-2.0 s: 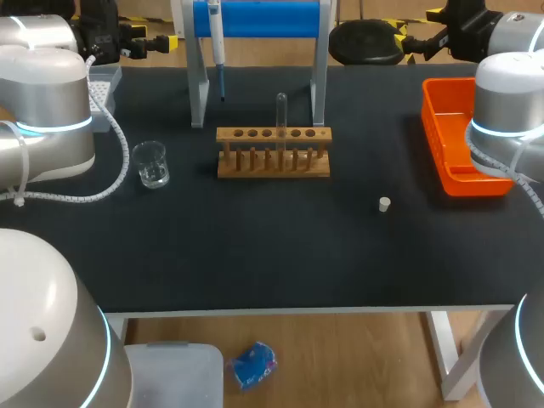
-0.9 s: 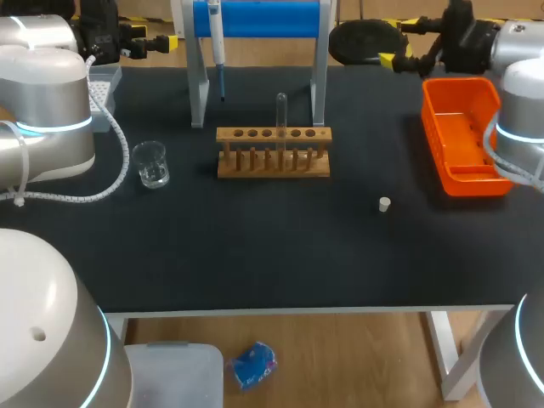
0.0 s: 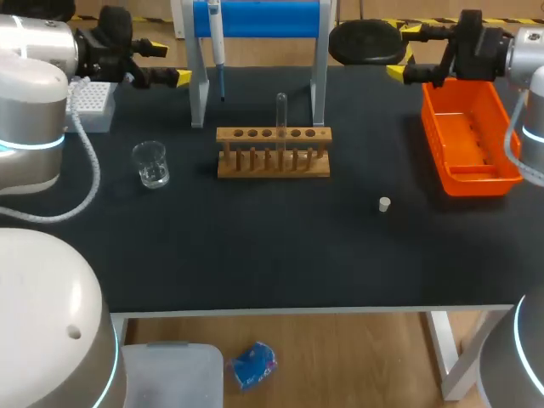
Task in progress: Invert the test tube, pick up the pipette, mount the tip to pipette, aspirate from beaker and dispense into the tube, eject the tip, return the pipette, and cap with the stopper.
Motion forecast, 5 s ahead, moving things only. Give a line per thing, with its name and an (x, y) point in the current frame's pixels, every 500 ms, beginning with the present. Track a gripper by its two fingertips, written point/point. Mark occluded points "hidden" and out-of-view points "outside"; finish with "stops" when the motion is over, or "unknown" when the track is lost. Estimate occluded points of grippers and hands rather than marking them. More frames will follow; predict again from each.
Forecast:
clear glass test tube: (281, 128) (281, 128) (281, 128) (281, 128) (281, 128) (281, 128) (281, 128) (281, 128) (281, 125) (282, 119) (282, 111)
robot's left gripper: (168, 51)/(188, 73) (163, 51)/(184, 72) (187, 83)/(200, 109) stops
robot's right gripper: (385, 68)/(397, 37) (373, 100)/(373, 62) (374, 99)/(373, 62) (356, 112)/(349, 74) (326, 115)/(319, 82) (297, 111)/(291, 82) (278, 122)/(273, 94) (271, 117)/(268, 102) (270, 112)/(269, 106) (272, 103)/(271, 97) (272, 96)/(271, 89)

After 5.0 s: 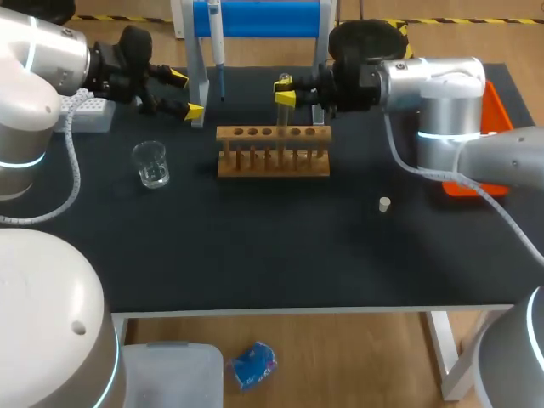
clear glass test tube: (282, 111) (282, 111) (282, 106) (286, 102) (289, 97) (292, 96) stops
robot's left gripper: (188, 83)/(201, 109) (188, 83)/(201, 109) (188, 83)/(201, 109) (188, 83)/(201, 109) (188, 83)/(201, 109) (188, 82)/(201, 108) (199, 58)/(208, 99) (209, 62)/(214, 112) (227, 71)/(227, 120) (242, 79)/(237, 121) (243, 81)/(242, 122)
robot's right gripper: (272, 96)/(271, 89) (272, 96)/(270, 90) (272, 88)/(271, 81) (272, 80)/(271, 74) (279, 72)/(278, 67) (281, 57)/(281, 57) (281, 56)/(281, 60) (280, 58)/(279, 64) (281, 58)/(280, 65) (281, 58)/(279, 66) (279, 60)/(277, 68)

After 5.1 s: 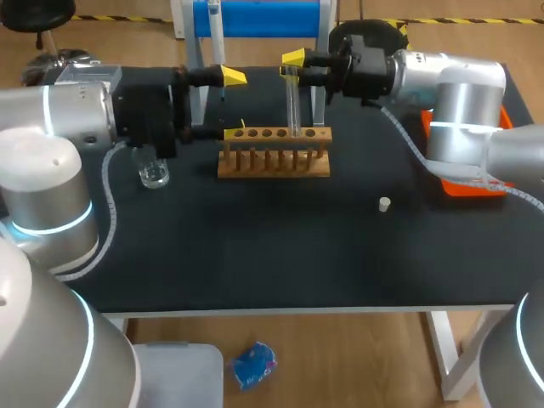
robot's left gripper: (247, 84)/(245, 124) (273, 91)/(268, 130) (297, 92)/(292, 132) (299, 95)/(294, 134) (303, 91)/(298, 128) (312, 98)/(307, 125) (309, 109)/(306, 121) stops
robot's right gripper: (279, 60)/(277, 68) (276, 63)/(275, 71) (276, 65)/(275, 73) (276, 65)/(275, 73) (276, 64)/(275, 73) (276, 64)/(275, 73) (276, 64)/(275, 72) (277, 60)/(275, 76) (281, 45)/(275, 79) (319, 60)/(311, 77) (325, 67)/(320, 72)

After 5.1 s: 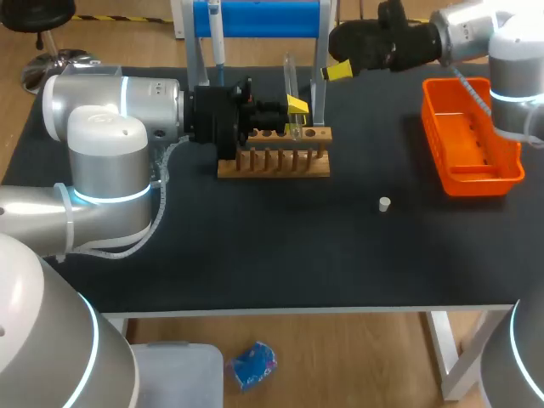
clear glass test tube: (292, 97) (292, 97) (292, 97) (293, 99) (294, 101) (296, 104) stops
robot's left gripper: (308, 113)/(306, 121) (308, 113)/(306, 121) (308, 113)/(306, 121) (308, 113)/(306, 121) (310, 116)/(308, 125) (311, 102)/(308, 113) (313, 100)/(312, 111) (311, 98)/(311, 108) (309, 81)/(311, 88) (310, 80)/(312, 87) (310, 73)/(314, 80)
robot's right gripper: (325, 75)/(319, 75) (342, 110)/(335, 88) (342, 117)/(335, 93) (347, 127)/(340, 100) stops

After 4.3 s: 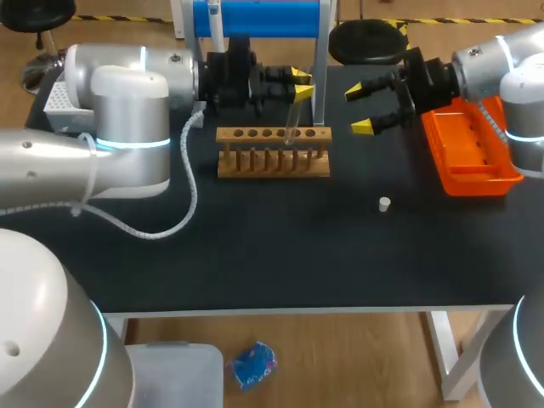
clear glass test tube: (296, 107) (296, 106) (296, 106) (290, 101) (288, 99) (285, 104) (284, 108) (284, 112) (283, 116) (281, 120) (281, 122)
robot's left gripper: (312, 80)/(313, 87) (309, 76)/(311, 83) (308, 78)/(312, 85) (301, 73)/(305, 79) (300, 71)/(303, 77) (297, 77)/(300, 84) (293, 86)/(296, 92) (294, 91)/(298, 98) (292, 95)/(295, 101) (289, 99)/(292, 105) (290, 103)/(293, 109)

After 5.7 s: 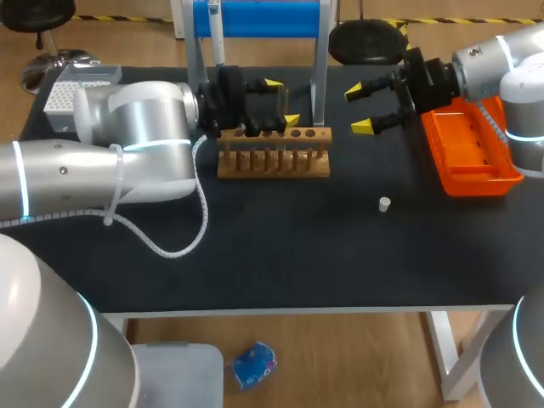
robot's left gripper: (283, 88)/(298, 115) (274, 69)/(288, 101) (243, 67)/(256, 101) (232, 64)/(244, 98) (183, 55)/(202, 85) (120, 62)/(145, 88) (120, 62)/(146, 88) (52, 58)/(87, 78) (36, 62)/(75, 73) (39, 61)/(78, 72) (42, 65)/(81, 74)

